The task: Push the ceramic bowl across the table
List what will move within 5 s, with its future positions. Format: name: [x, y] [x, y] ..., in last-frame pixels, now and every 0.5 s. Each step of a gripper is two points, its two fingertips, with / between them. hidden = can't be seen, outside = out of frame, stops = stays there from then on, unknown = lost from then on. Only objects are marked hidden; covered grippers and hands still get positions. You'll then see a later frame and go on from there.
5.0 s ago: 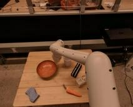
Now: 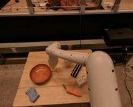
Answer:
orange ceramic bowl: [40, 74] [40, 74] [40, 74] [40, 74] [40, 74] [40, 74] [38, 75] [35, 74] stops
robot's right gripper: [52, 68]/[51, 68] [52, 68]/[51, 68] [52, 68]/[51, 68] [52, 68]/[51, 68] [52, 68]/[51, 68] [52, 69]/[51, 69] [49, 71]/[48, 71] [46, 73]/[45, 72] [43, 73]/[43, 72] [38, 73]/[37, 73] [34, 74]/[33, 73]

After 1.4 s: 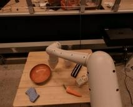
orange ceramic bowl: [40, 74] [40, 74] [40, 74] [39, 74] [35, 74] [34, 74] stops
robot's right gripper: [52, 68]/[51, 68] [52, 68]/[51, 68] [52, 68]/[51, 68] [50, 71]/[49, 71] [46, 73]/[45, 72] [44, 73]/[43, 72] [39, 73]/[38, 73] [34, 74]/[33, 73] [30, 74]/[29, 74] [26, 75]/[25, 75] [24, 75]/[23, 74]

